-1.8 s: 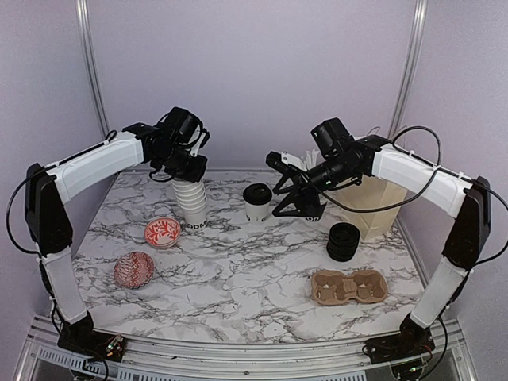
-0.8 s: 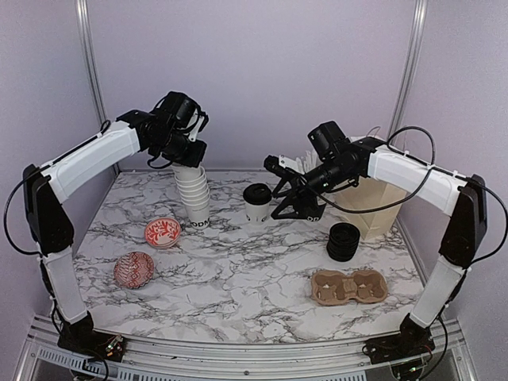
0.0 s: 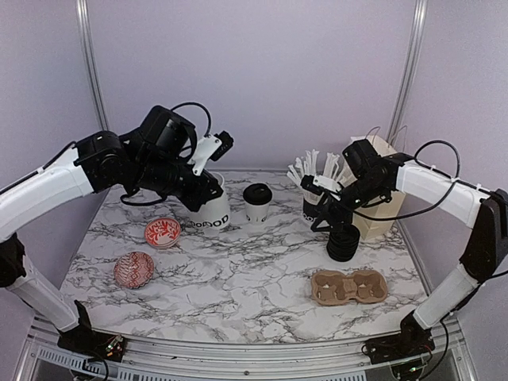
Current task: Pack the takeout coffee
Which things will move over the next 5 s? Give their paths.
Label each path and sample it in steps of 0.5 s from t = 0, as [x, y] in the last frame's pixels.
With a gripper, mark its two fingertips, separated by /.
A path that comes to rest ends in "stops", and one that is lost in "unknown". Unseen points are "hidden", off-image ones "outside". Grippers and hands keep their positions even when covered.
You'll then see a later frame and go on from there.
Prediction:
white paper cup: [209, 204] [239, 246] [244, 258] stops
black plastic lid: [344, 233] [344, 233] [344, 233] [344, 233] [344, 233] [335, 220] [316, 190] [302, 168] [295, 158] stops
robot's left gripper: [221, 193]/[221, 193] [256, 248]/[256, 249] [256, 257]/[256, 258] [254, 258]/[258, 263] [251, 248]/[260, 260] [249, 240]/[260, 252] [236, 198]/[261, 224] [264, 162]/[295, 192] [277, 154]/[304, 183] [279, 151]/[308, 180] [283, 156]/[307, 181]
robot's right gripper: [313, 229]/[317, 210] [336, 232]/[341, 218] [342, 245]/[345, 231] [344, 247]/[346, 236] [341, 249]/[341, 244] [339, 242]/[340, 240] [312, 196]/[311, 194] [306, 169]/[304, 167] [306, 170]/[304, 168] stops

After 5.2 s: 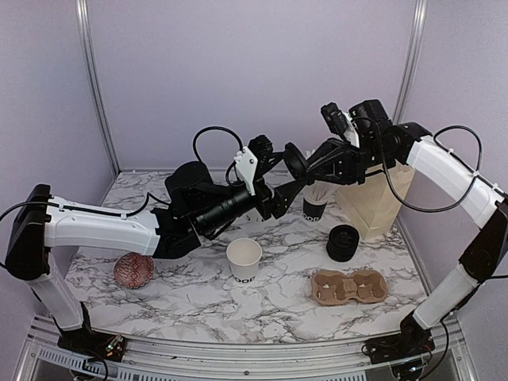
black plastic lid: [295, 161] [274, 179] [252, 234] [242, 241] [243, 243] [244, 245] [247, 250] stops
robot's left gripper: [284, 157]/[306, 180] [262, 169]/[282, 192] [239, 220]/[254, 244] [229, 230]/[243, 252] [230, 232]/[244, 253] [231, 235]/[245, 256] [234, 236]/[250, 259] [226, 221]/[247, 241] [218, 235]/[240, 239] [225, 243]/[243, 245] [230, 244]/[244, 245]
robot's right gripper: [306, 175]/[301, 171] [323, 175]/[318, 161] [288, 234]/[289, 225] [283, 245]/[284, 238] [282, 245]/[284, 238] [282, 245]/[284, 238] [283, 246]/[284, 238] [282, 241]/[284, 234] [270, 243]/[271, 242] [264, 245]/[264, 245] [262, 248]/[263, 249]

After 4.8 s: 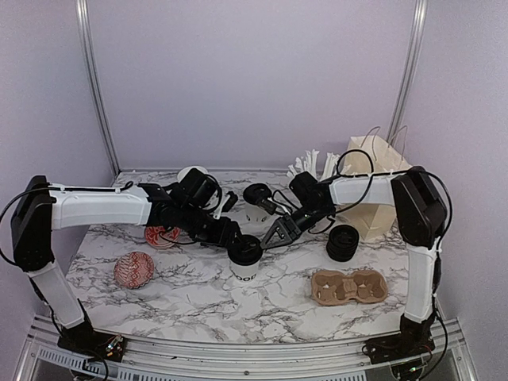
white paper cup: [245, 260] [245, 260] [245, 260] [245, 260] [242, 260] [239, 261] [237, 261] [236, 261] [235, 261] [232, 259] [230, 256]
black plastic lid: [245, 249] [245, 249] [244, 249] [244, 249] [242, 250] [239, 250] [237, 251] [236, 251] [234, 250] [232, 249] [229, 246]
robot's left gripper: [228, 243]/[243, 245] [234, 245]/[245, 245] [223, 244]/[240, 243] [214, 242]/[233, 244] [221, 241]/[242, 246] [221, 249]/[240, 251] [208, 239]/[227, 240] [213, 238]/[228, 238] [218, 244]/[228, 243] [218, 245]/[226, 244] [214, 242]/[223, 240]
robot's right gripper: [262, 248]/[263, 249] [258, 243]/[259, 244] [258, 240]/[260, 239] [267, 238]/[269, 234] [259, 254]/[260, 250] [257, 237]/[259, 235] [263, 241]/[266, 238] [257, 261]/[258, 259] [250, 260]/[253, 260] [248, 259]/[251, 261] [246, 255]/[249, 256]

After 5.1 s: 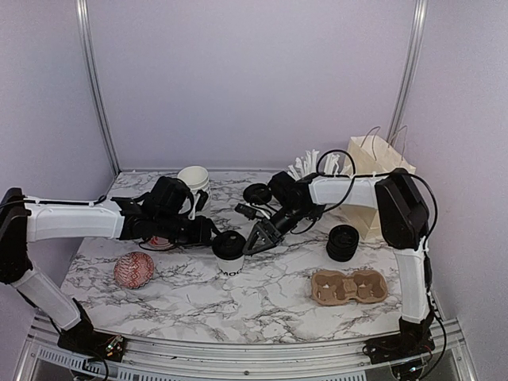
white paper cup: [229, 256] [229, 254] [229, 253] [229, 253] [229, 253] [229, 253] [229, 253] [229, 253] [231, 248] [234, 222] [234, 216]
black plastic lid: [229, 244] [228, 242] [228, 242] [228, 242] [228, 242] [228, 242] [228, 242] [228, 242] [230, 237] [234, 210] [234, 205]
robot's left gripper: [211, 241]/[222, 240] [194, 201]/[221, 202] [155, 123]/[190, 128] [206, 197]/[224, 217] [218, 230]/[237, 253] [217, 228]/[237, 246] [219, 232]/[236, 248] [219, 232]/[237, 249] [221, 232]/[238, 248] [224, 200]/[242, 213] [224, 199]/[242, 212]
robot's right gripper: [246, 253]/[249, 253] [257, 227]/[260, 223] [293, 180]/[300, 159] [297, 194]/[302, 173] [298, 200]/[302, 179] [298, 204]/[302, 183] stops

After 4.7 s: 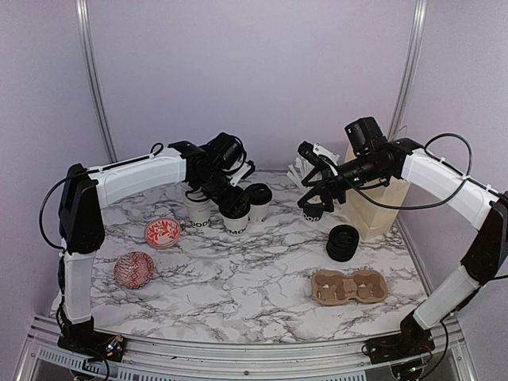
cream paper bag: [374, 189] [374, 189] [374, 189] [374, 189] [374, 189] [381, 176] [381, 146] [344, 135] [307, 158] [271, 214] [250, 249]
robot's left gripper: [225, 198]/[242, 211] [222, 197]/[243, 212] [227, 176]/[252, 195] [239, 175]/[262, 195] [241, 185]/[263, 202] [241, 186]/[263, 203] [223, 174]/[250, 191] [160, 145]/[196, 157] [145, 144]/[179, 157] [132, 135]/[164, 146] [128, 148]/[161, 161]
robot's right gripper: [299, 205]/[303, 185] [301, 198]/[306, 179] [363, 128]/[377, 120] [393, 141]/[410, 139] [391, 152]/[402, 150] [398, 150]/[398, 150] [399, 107]/[399, 107] [375, 86]/[375, 86] [355, 93]/[355, 93] [286, 155]/[286, 155] [253, 195]/[253, 195]

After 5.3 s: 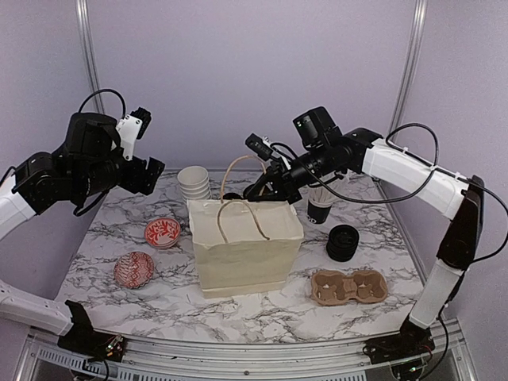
cream paper bag: [245, 246] [245, 249] [240, 248] [235, 247] stops
cardboard cup carrier: [348, 287] [348, 287] [348, 287] [348, 287] [348, 287] [348, 287] [348, 287] [348, 287] [348, 286] [333, 238] [310, 146]
robot's left gripper: [131, 153]/[163, 167] [131, 153]/[163, 167] [130, 152]/[162, 167] [136, 153]/[166, 167] [148, 153]/[174, 168] [150, 156]/[176, 171] [150, 159]/[176, 174] [152, 162]/[179, 178] [152, 164]/[179, 180] [155, 163]/[181, 180] [148, 164]/[176, 179]
robot's right gripper: [248, 198]/[248, 198] [244, 198]/[244, 198] [235, 182]/[237, 175] [310, 211]/[311, 192] [349, 285]/[347, 269] [351, 289]/[348, 273] [351, 290]/[348, 275] [350, 292]/[348, 280] [348, 291]/[347, 282] [336, 251]/[335, 242] [312, 147]/[308, 136]

